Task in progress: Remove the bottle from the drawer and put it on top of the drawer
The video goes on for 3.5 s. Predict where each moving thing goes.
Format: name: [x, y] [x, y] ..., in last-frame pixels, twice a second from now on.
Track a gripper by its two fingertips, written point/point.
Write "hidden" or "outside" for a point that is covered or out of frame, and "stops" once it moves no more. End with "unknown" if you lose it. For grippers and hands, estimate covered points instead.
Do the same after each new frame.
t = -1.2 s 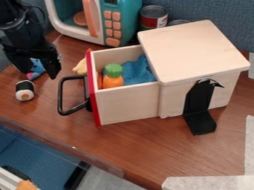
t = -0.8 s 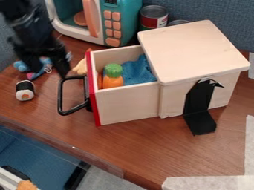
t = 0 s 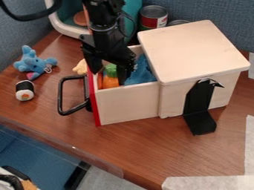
orange bottle with green cap: [113, 78] [115, 77] [115, 78] [116, 61] [135, 47] [154, 38] [156, 38] [158, 38]
black robot gripper: [95, 74]/[121, 85] [103, 74]/[130, 84] [107, 76]/[127, 83] [108, 58]/[125, 64] [125, 44]/[144, 49] [142, 37]/[163, 39] [135, 33]/[160, 35] [127, 30]/[157, 30]

